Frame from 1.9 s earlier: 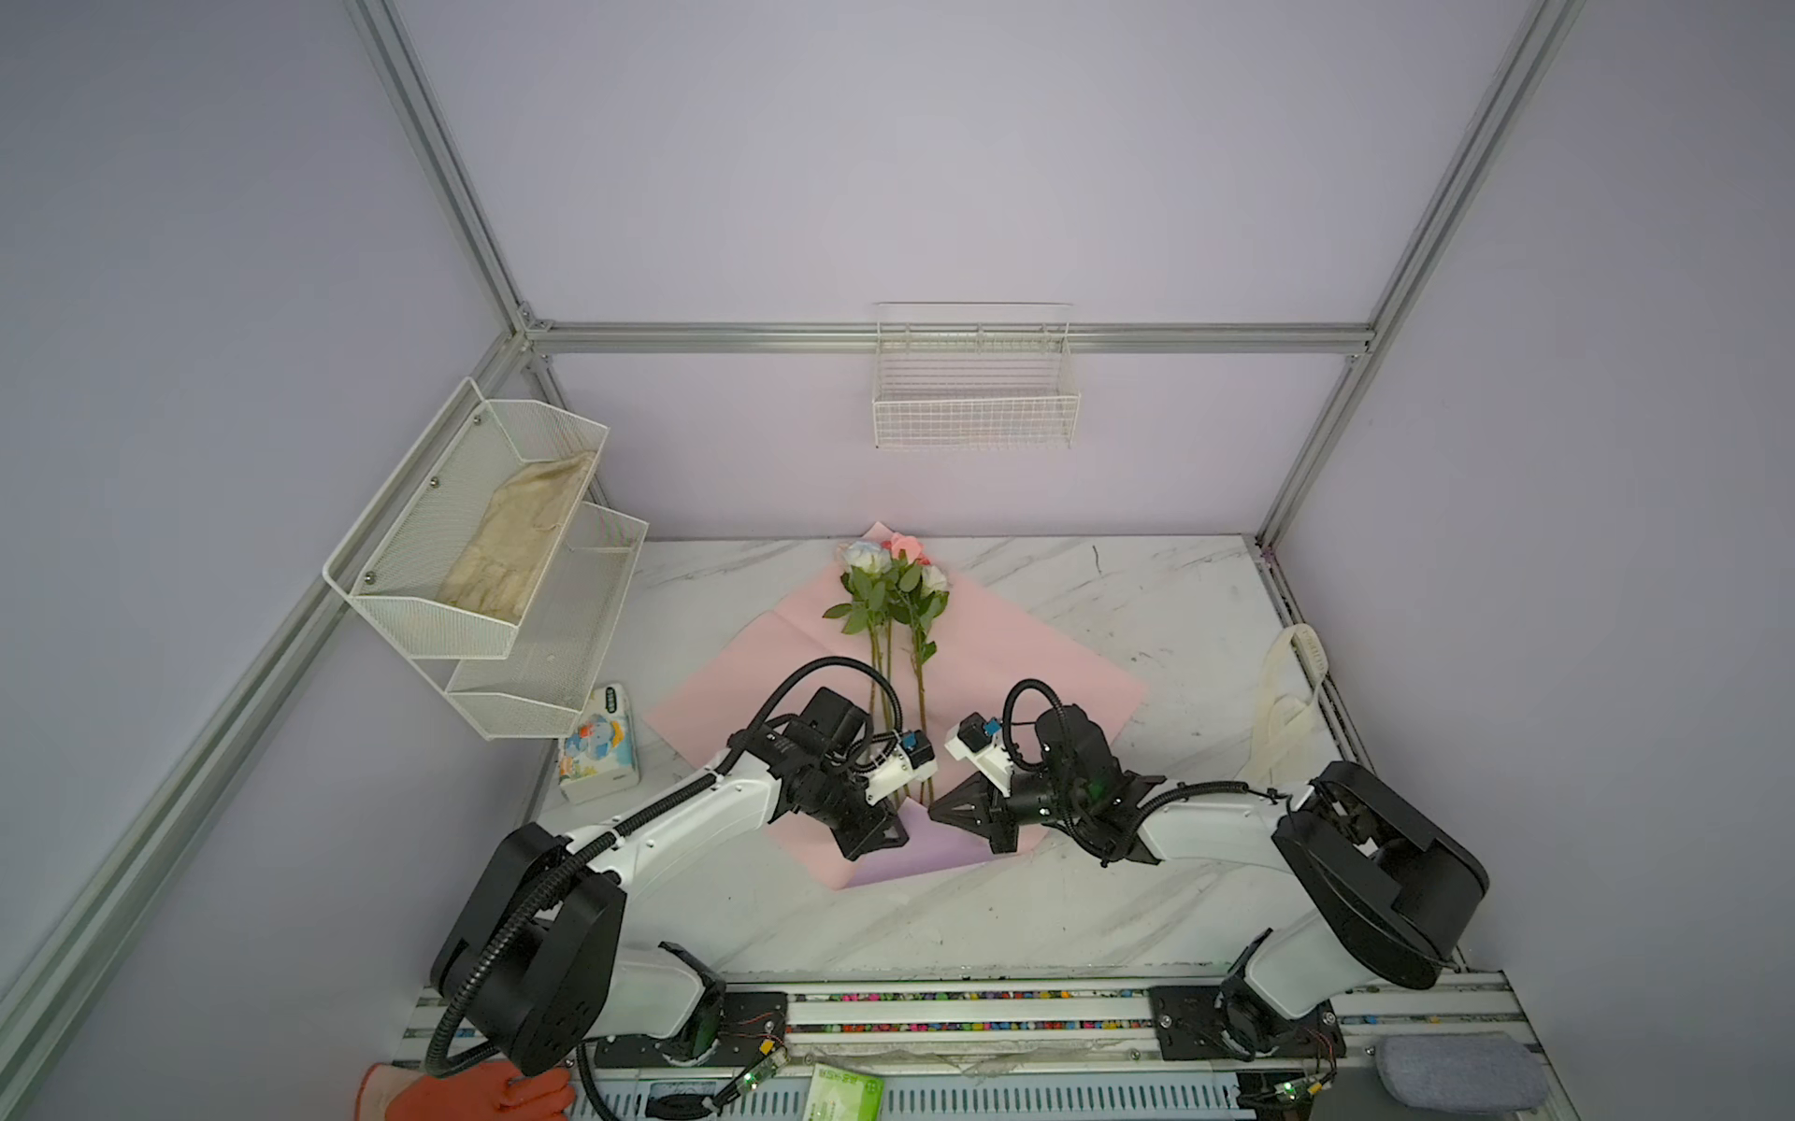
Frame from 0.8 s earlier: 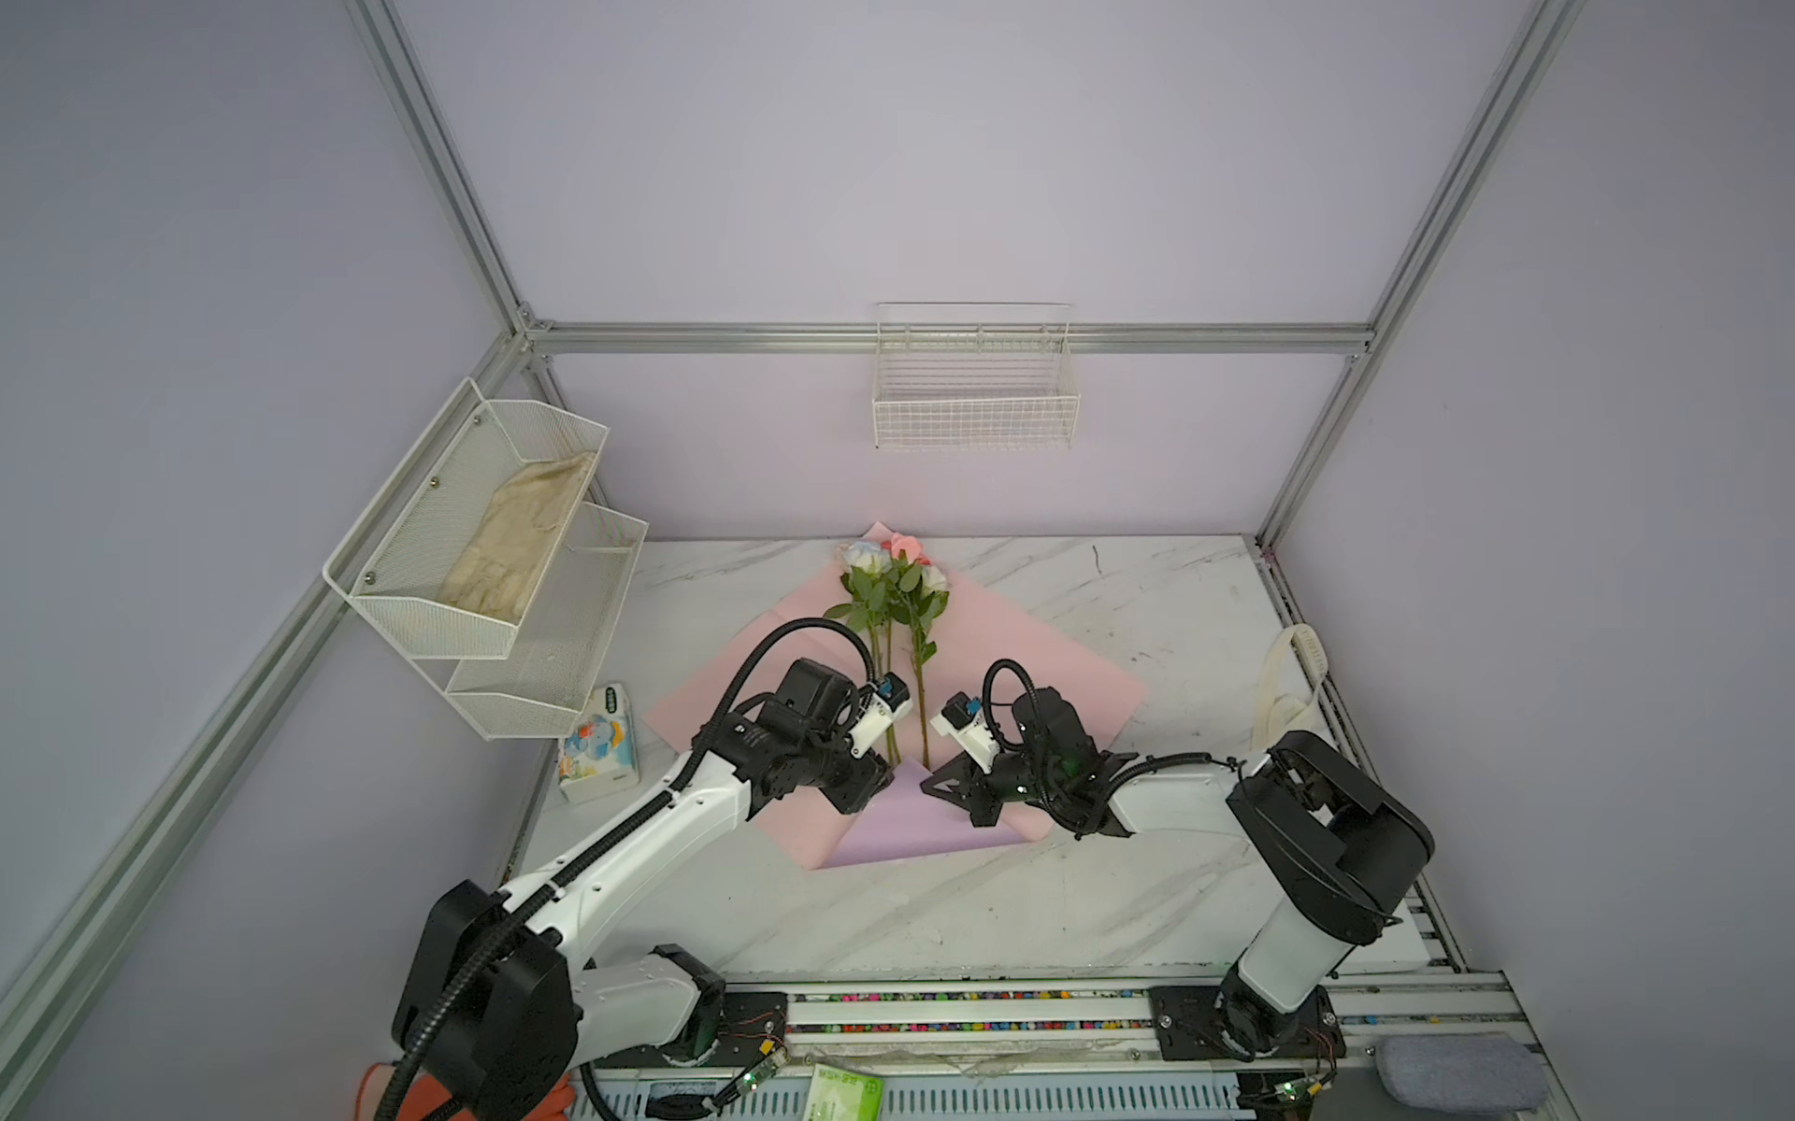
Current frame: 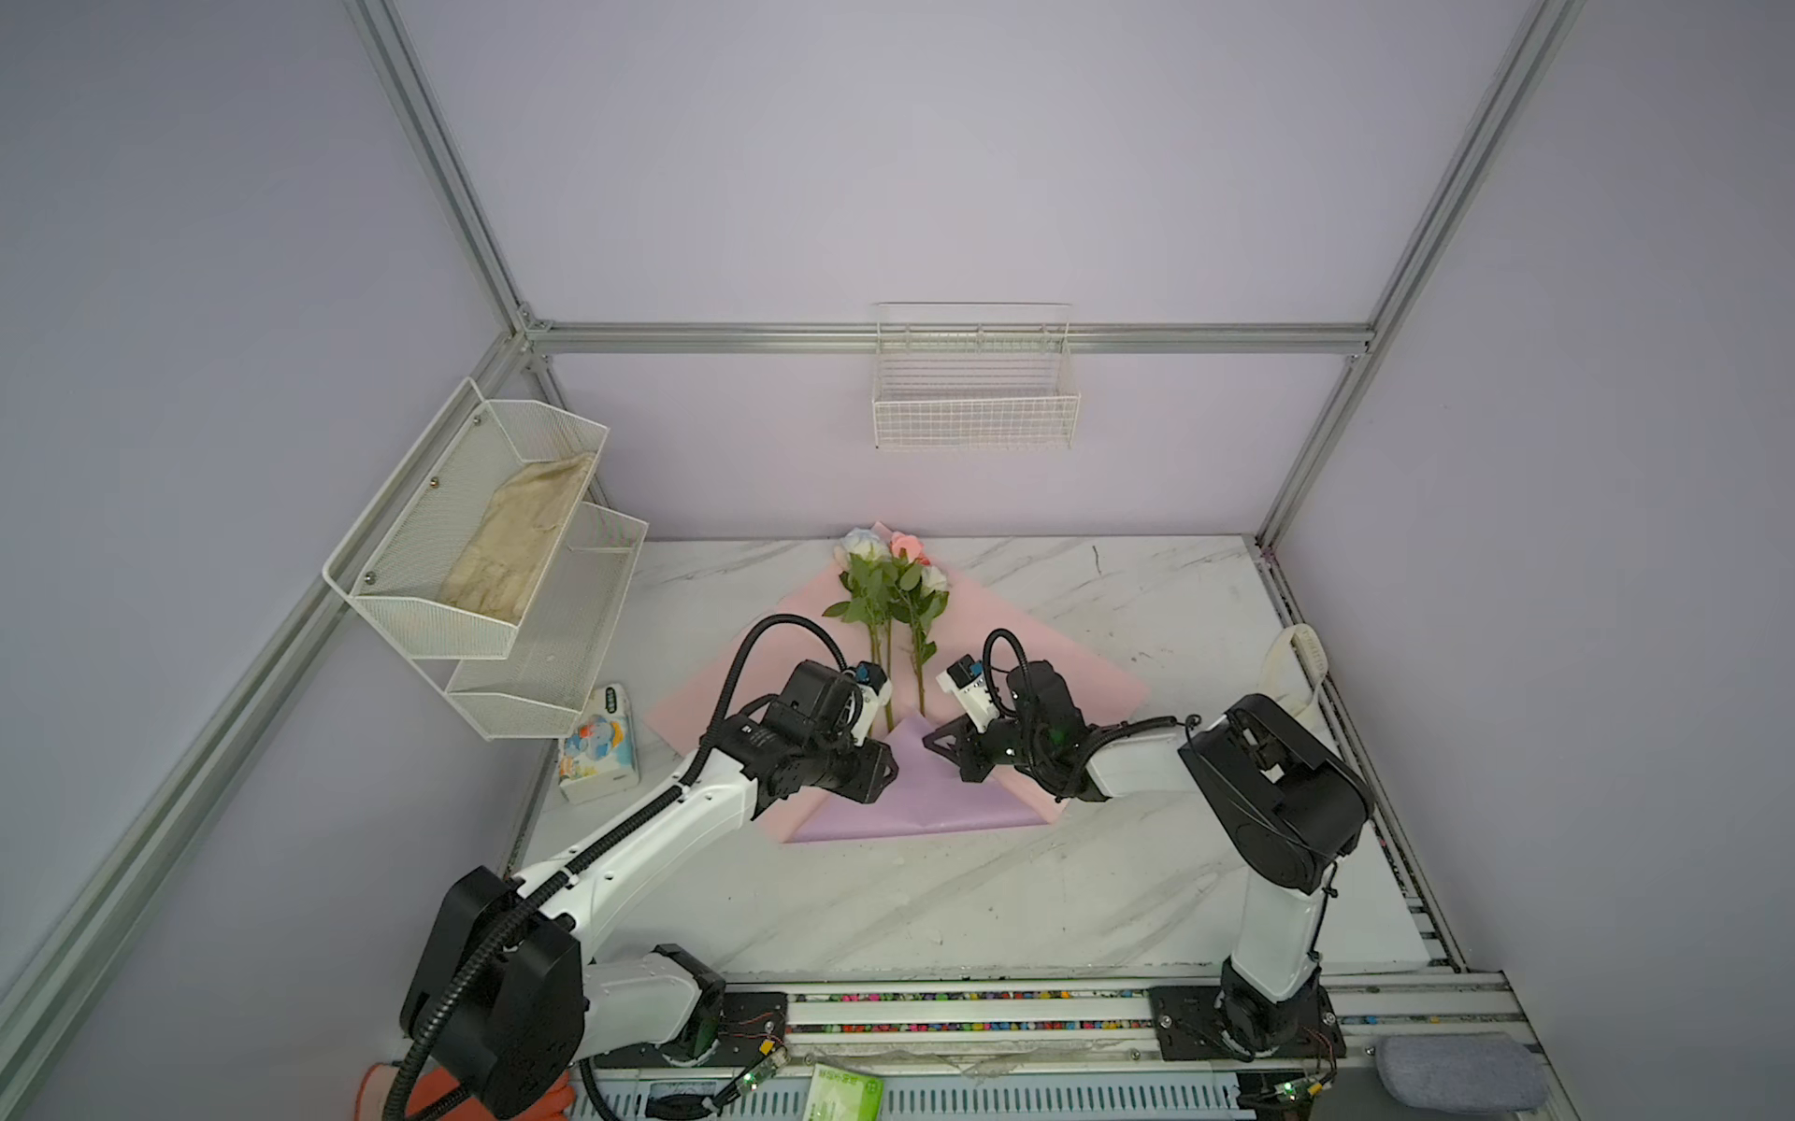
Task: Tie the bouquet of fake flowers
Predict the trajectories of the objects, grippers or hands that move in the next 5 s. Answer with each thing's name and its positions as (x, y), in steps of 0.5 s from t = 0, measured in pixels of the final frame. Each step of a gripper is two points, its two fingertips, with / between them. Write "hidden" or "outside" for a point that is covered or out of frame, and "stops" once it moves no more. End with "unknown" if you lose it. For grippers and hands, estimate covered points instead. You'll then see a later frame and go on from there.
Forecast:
robot's left gripper: (872, 764)/(897, 773) (888, 790)/(907, 792) (891, 818)/(904, 818) (891, 820)/(903, 820) (887, 822)/(899, 823) (864, 824)/(877, 823) (835, 833)/(843, 831) (819, 834)/(822, 833) (795, 840)/(798, 839) (776, 845)/(777, 844) (758, 842)/(767, 837)
robot's right gripper: (925, 742)/(926, 742) (925, 750)/(926, 749) (926, 749)/(929, 747) (942, 728)/(958, 725) (924, 826)/(928, 825) (940, 826)/(942, 826) stops

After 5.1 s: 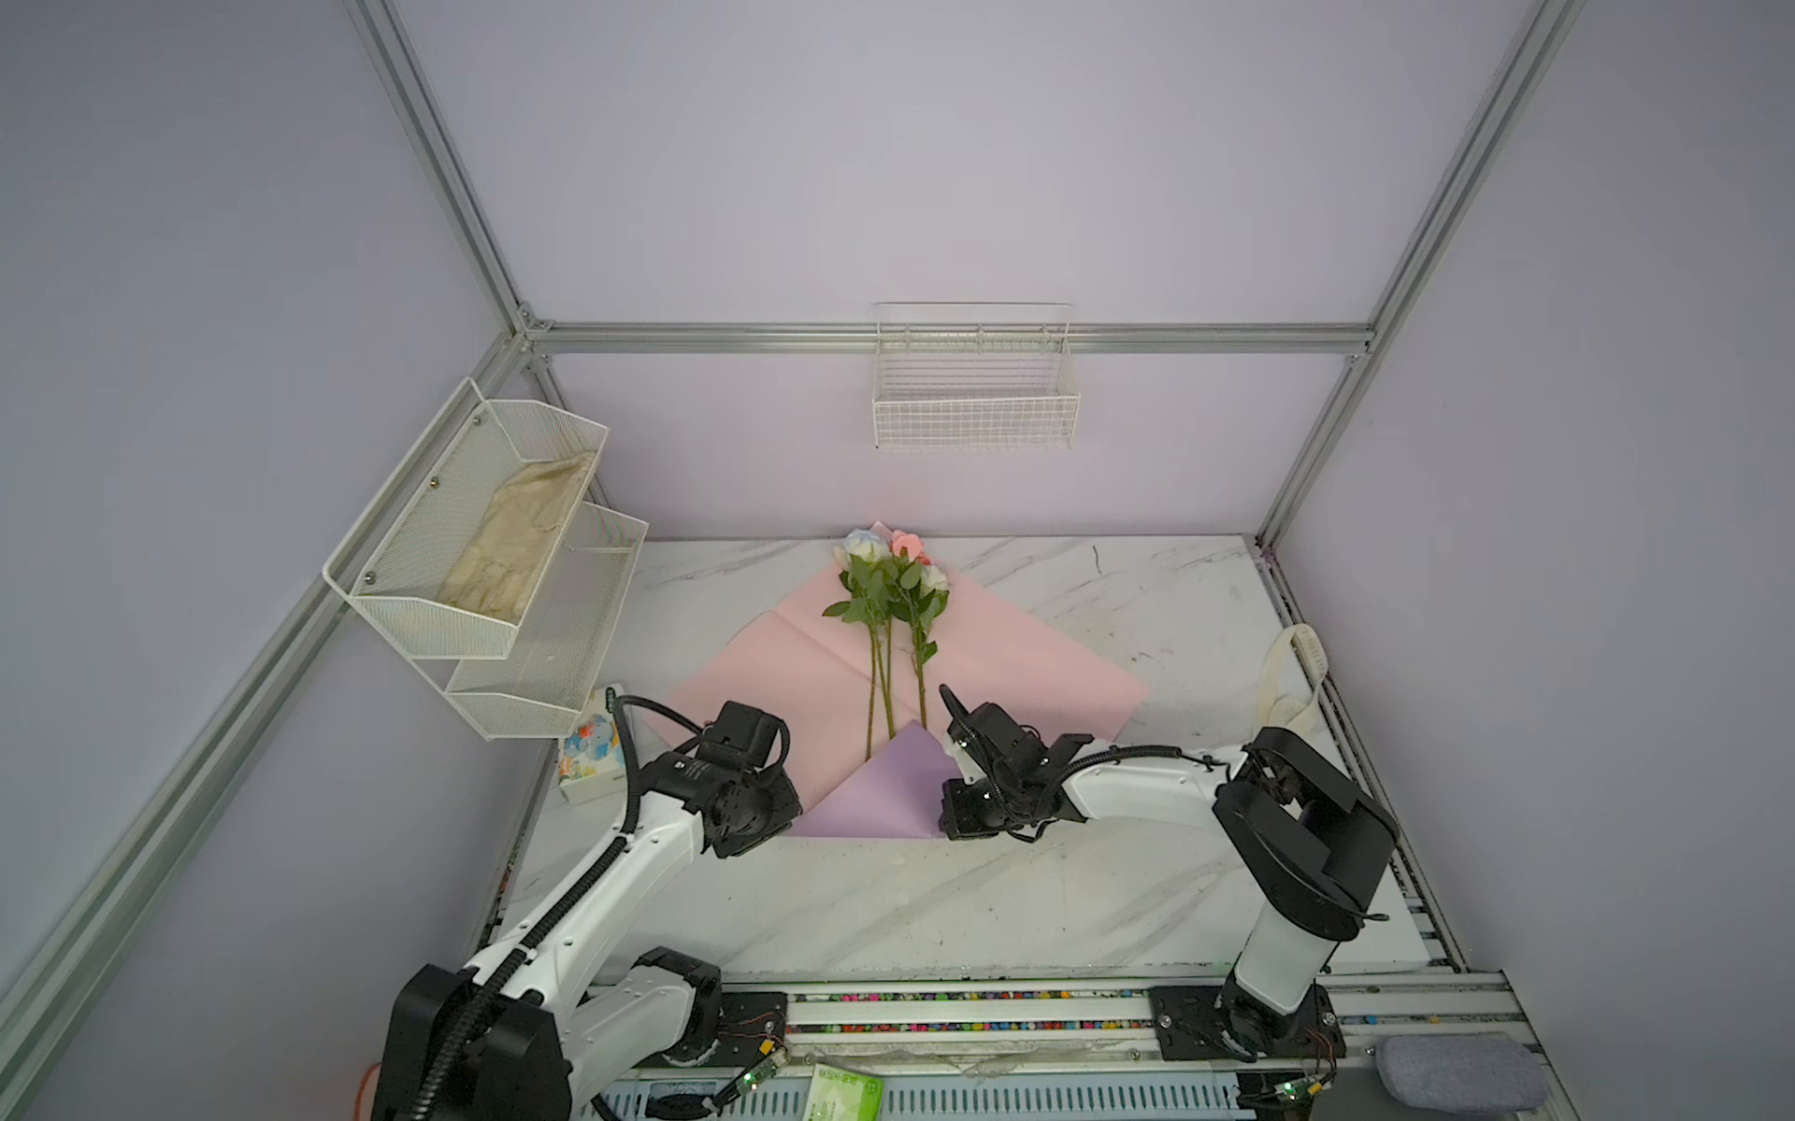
robot's left gripper: (777, 820)/(788, 814) (905, 811)/(918, 808) (905, 820)/(915, 818) stops
robot's right gripper: (942, 825)/(945, 825) (942, 825)/(945, 825) (951, 826)/(956, 826) (951, 824)/(955, 823) (959, 831)/(960, 831) (976, 838)/(978, 838) (967, 833)/(969, 833) (979, 833)/(981, 833) (1005, 832)/(1007, 832) (1031, 832)/(1033, 832) (1051, 833)/(1052, 834)

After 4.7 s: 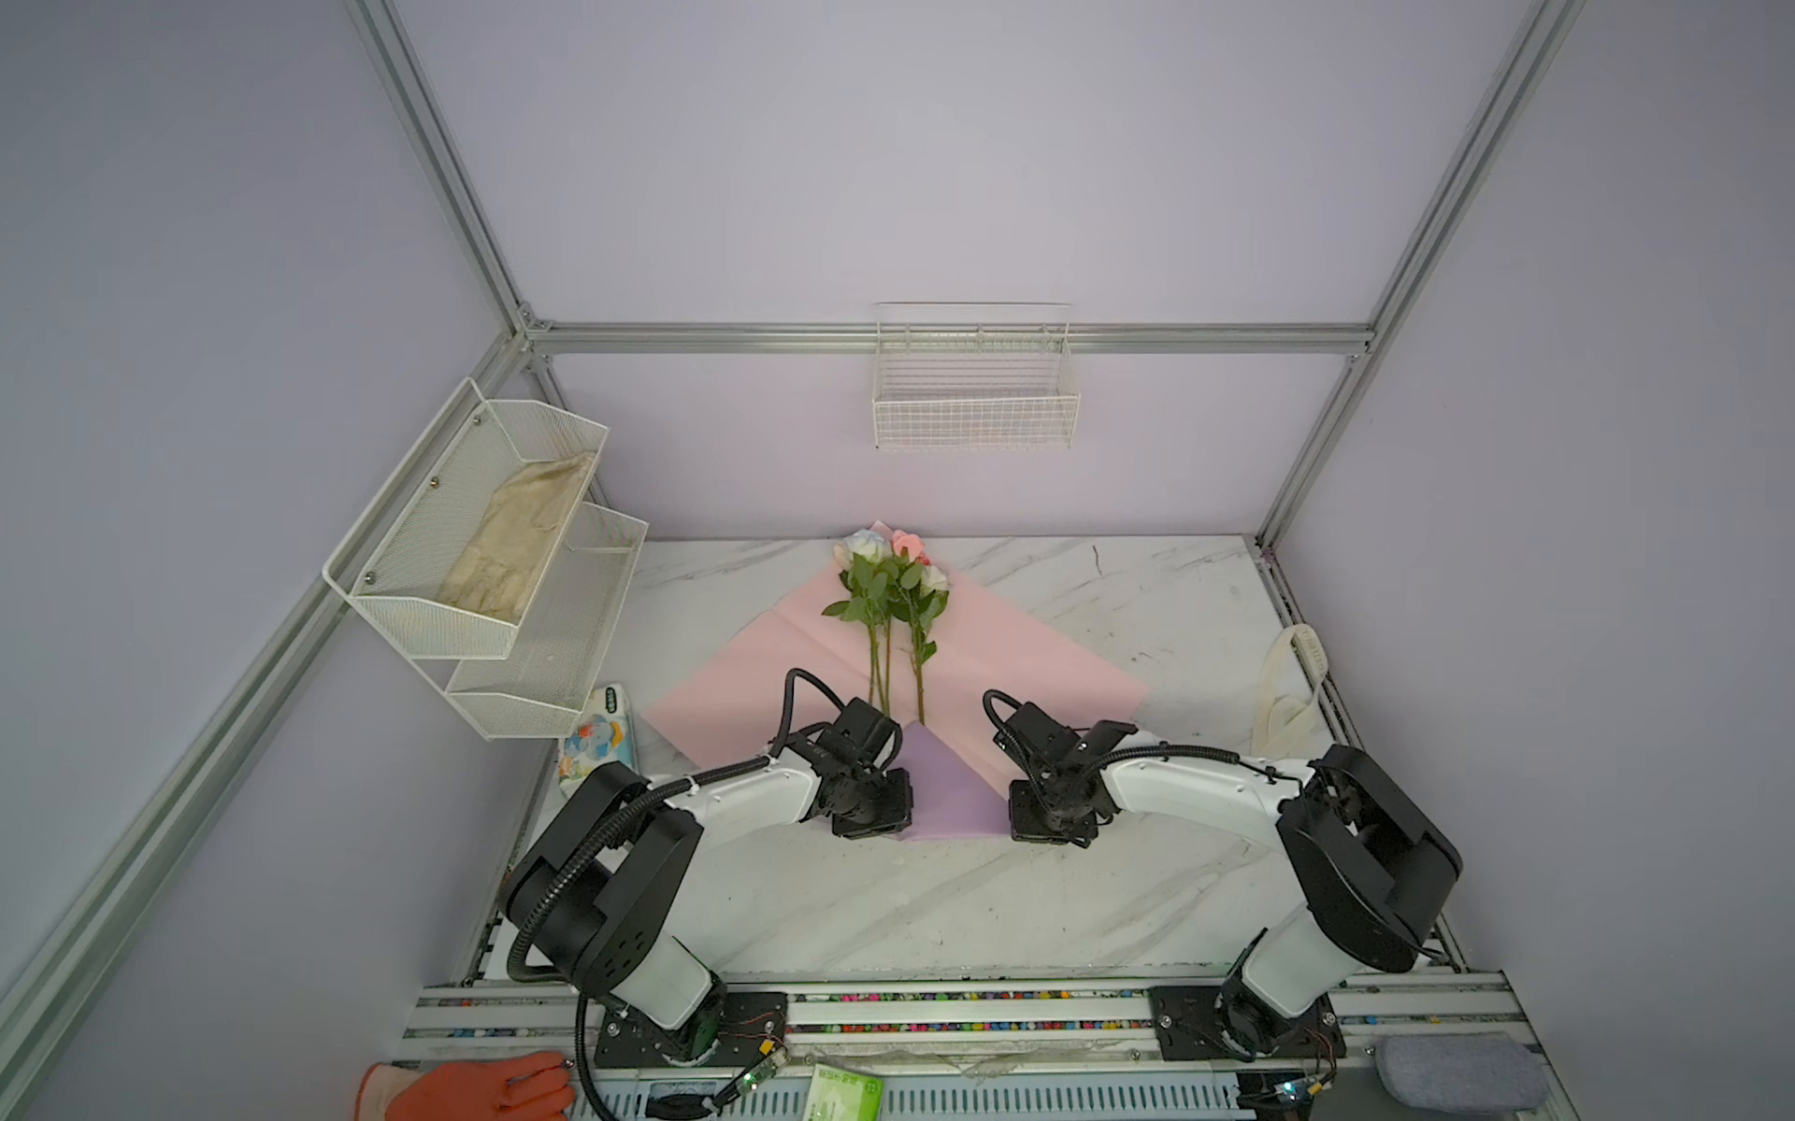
robot's left gripper: (902, 823)/(910, 821) (902, 823)/(910, 821) (897, 821)/(907, 819) (856, 804)/(866, 801) (825, 841)/(832, 838) (812, 841)/(820, 837) (766, 853)/(773, 849) (796, 802)/(821, 787) (857, 754)/(882, 741) (890, 758)/(905, 751) (912, 764)/(929, 756)
robot's right gripper: (1036, 832)/(1037, 832) (1046, 813)/(1047, 813) (942, 816)/(943, 816) (954, 825)/(954, 825) (955, 824)/(956, 824) (962, 825)/(963, 825) (964, 825)/(965, 825) (973, 823)/(974, 823) (973, 823)/(974, 823) (982, 819)/(983, 819) (1006, 814)/(1007, 814)

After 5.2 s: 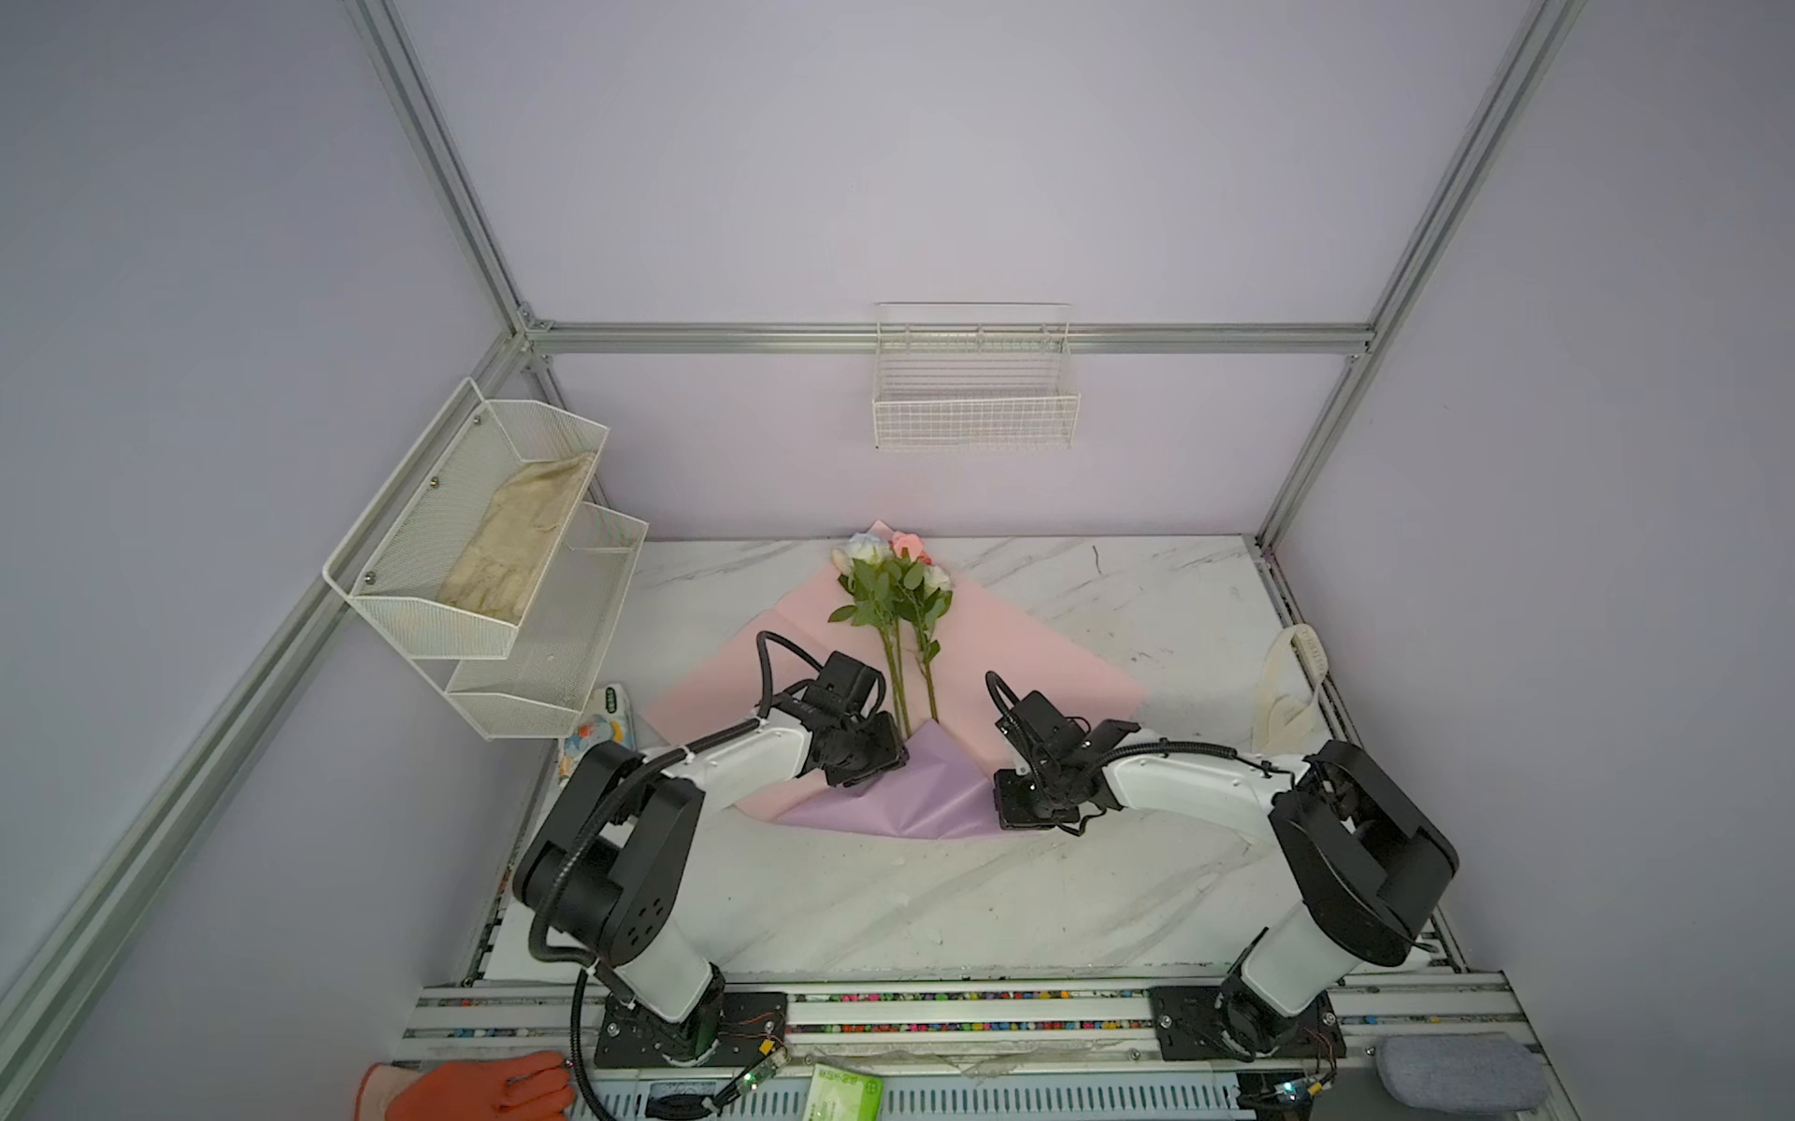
pink and purple wrapping paper: (900, 695) (900, 698) (900, 698) (900, 698) (900, 698) (899, 698) (923, 698) (945, 696) stops
white fake flower: (878, 611) (878, 611) (878, 611) (878, 611) (878, 611) (878, 611) (900, 611) (919, 609) stops
coral pink fake rose: (903, 605) (903, 605) (903, 605) (903, 605) (903, 605) (902, 605) (921, 607) (939, 606) stops
pale pink fake rose: (931, 631) (931, 631) (931, 631) (931, 631) (931, 631) (930, 631) (952, 629) (973, 626) stops
robot's left gripper: (880, 765)/(907, 754) (925, 761)/(945, 759) (926, 794)/(943, 792) (919, 800)/(937, 798) (919, 801)/(937, 799) (919, 803)/(936, 801) (926, 807)/(944, 804) (945, 802)/(962, 798) (923, 815)/(940, 811) (911, 817)/(927, 813) (888, 806)/(912, 799)
robot's right gripper: (1000, 815)/(1007, 815) (989, 791)/(1008, 795) (1097, 762)/(1115, 778) (1107, 751)/(1123, 769) (1094, 712)/(1105, 729) (1057, 725)/(1066, 738) (1098, 721)/(1098, 722) (1134, 700)/(1149, 715) (1011, 734)/(1019, 737) (951, 802)/(954, 802) (960, 812)/(963, 812)

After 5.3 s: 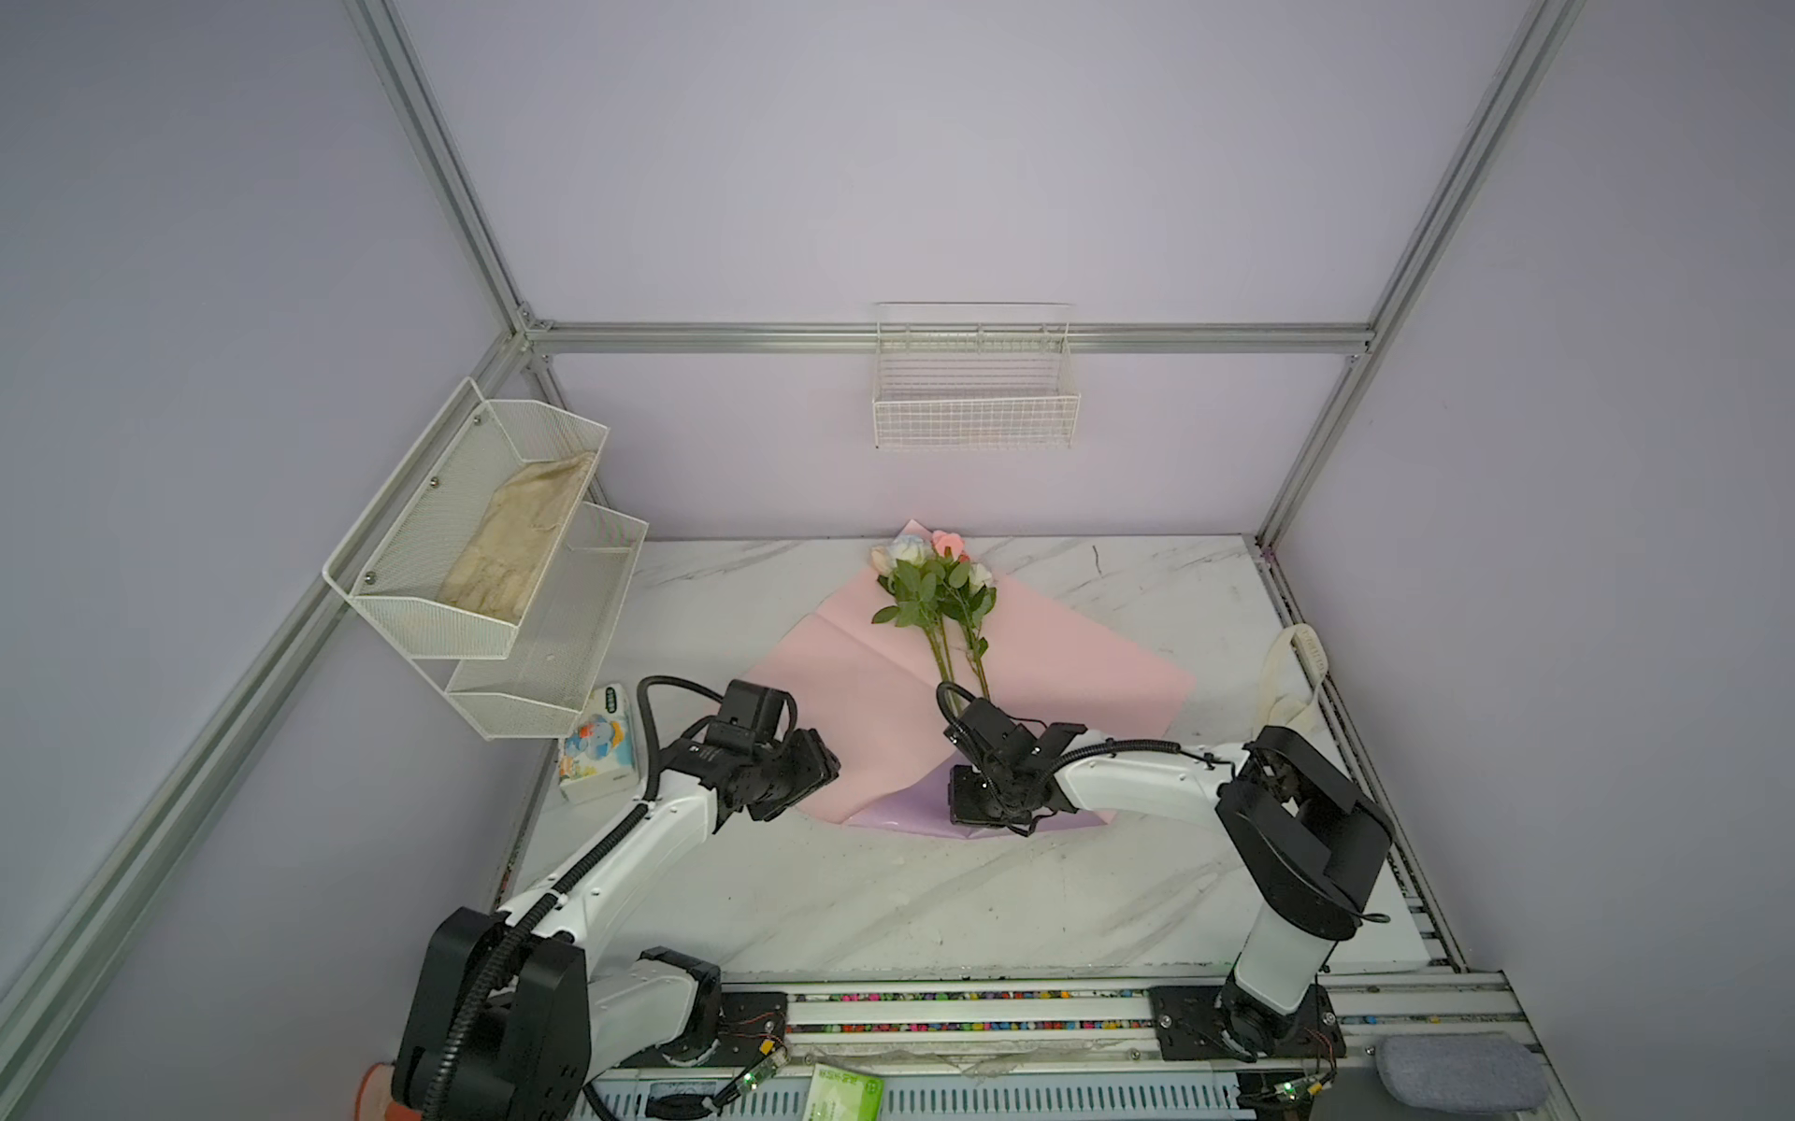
pink and purple wrapping paper: (948, 695) (948, 694) (948, 693) (950, 692) (955, 692) (971, 689) (997, 690) stops
robot's left gripper: (801, 789)/(839, 764) (783, 817)/(816, 780) (801, 796)/(826, 757) (801, 768)/(824, 731) (800, 748)/(803, 745) (845, 702)/(846, 702) (917, 680)/(918, 679) (935, 693)/(936, 693) (945, 683)/(946, 683) stops
robot's right gripper: (958, 811)/(963, 812) (943, 816)/(952, 817) (939, 818)/(948, 819) (937, 818)/(946, 819) (934, 817)/(944, 818) (932, 819)/(936, 820) (929, 819)/(933, 820) (943, 798)/(958, 802) (928, 742)/(955, 752) (938, 760)/(945, 762) (934, 741)/(959, 750)

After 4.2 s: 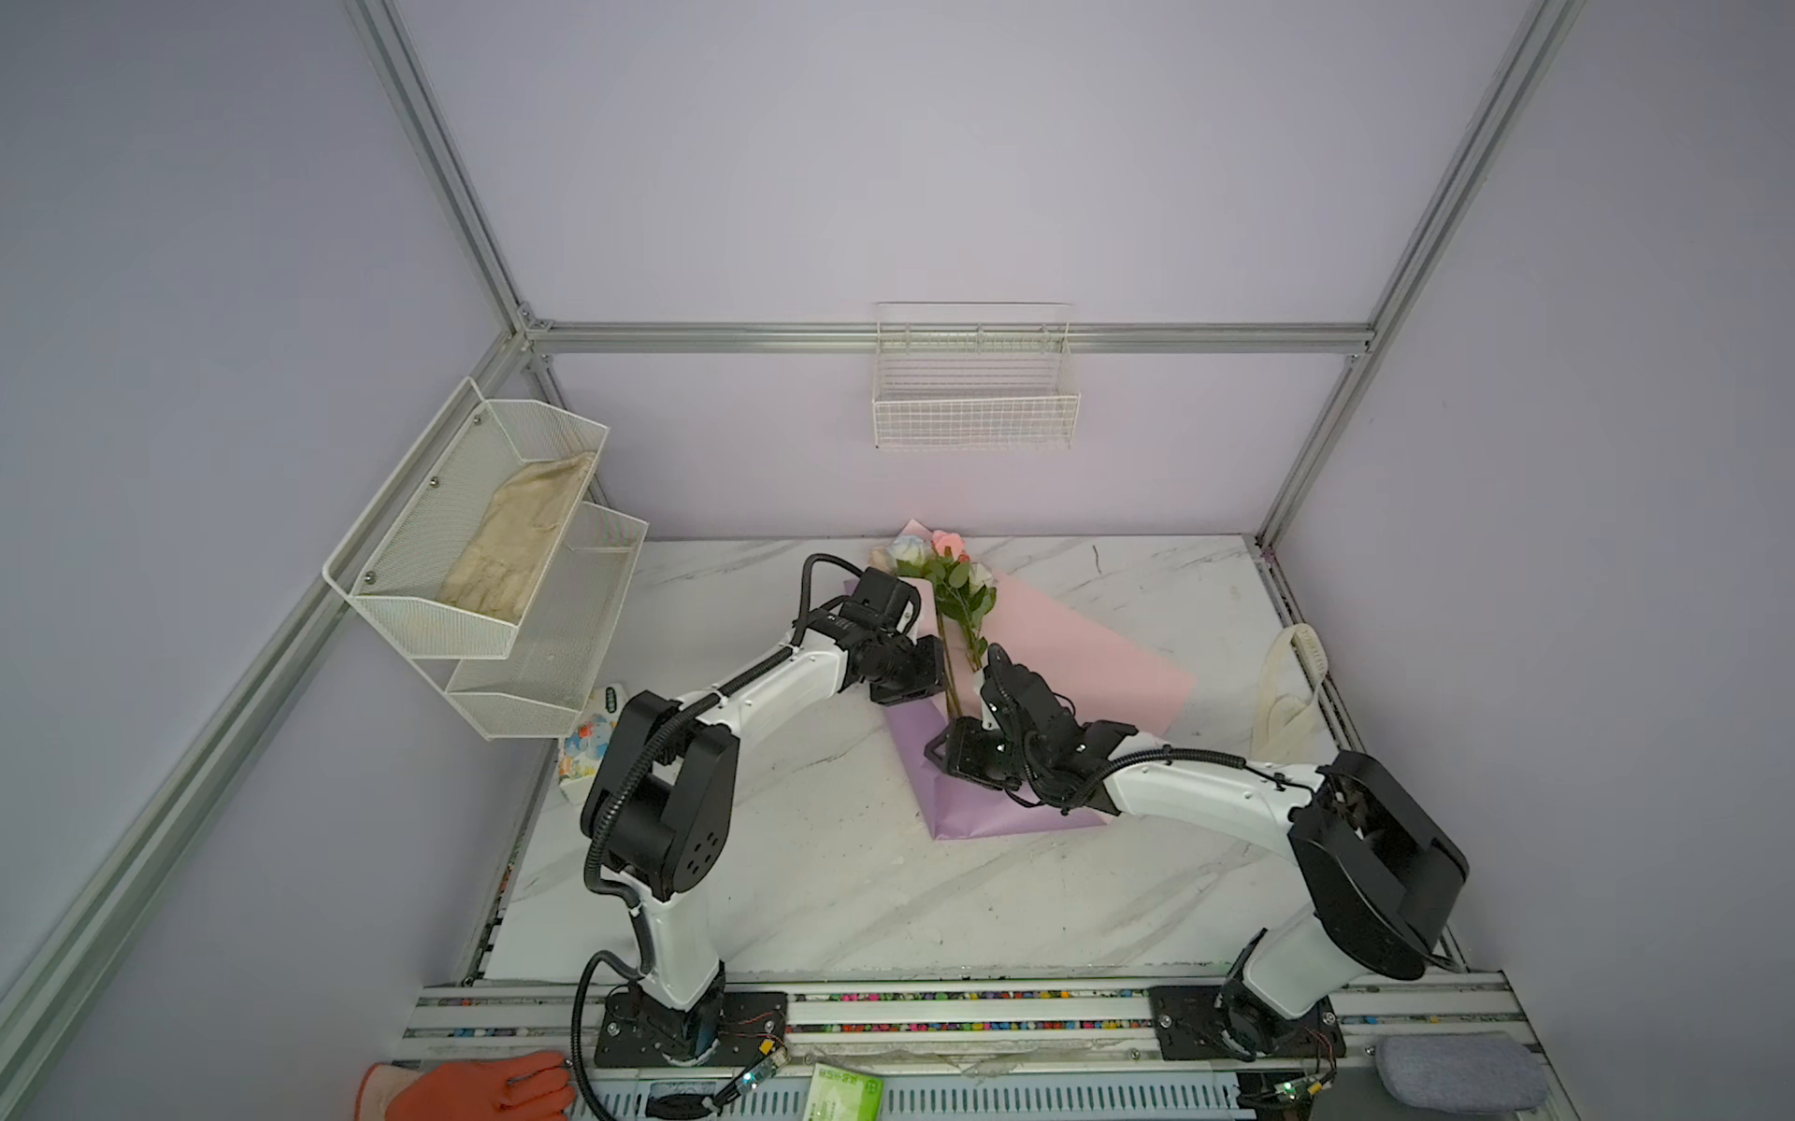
robot's left gripper: (947, 685)/(948, 685) (946, 686)/(951, 685) (952, 678)/(957, 677) (927, 658)/(962, 650) (929, 725)/(951, 715) (930, 747)/(949, 738) (928, 750)/(950, 740) (926, 731)/(950, 720) (891, 723)/(917, 710) (913, 756)/(932, 742) (915, 750)/(935, 735)
robot's right gripper: (925, 752)/(947, 760) (942, 759)/(961, 767) (937, 733)/(949, 738) (970, 749)/(971, 749) (969, 766)/(973, 768) (956, 758)/(971, 766) (942, 765)/(963, 780) (928, 745)/(945, 756) (948, 762)/(965, 771) (942, 777)/(967, 789) (960, 790)/(962, 791)

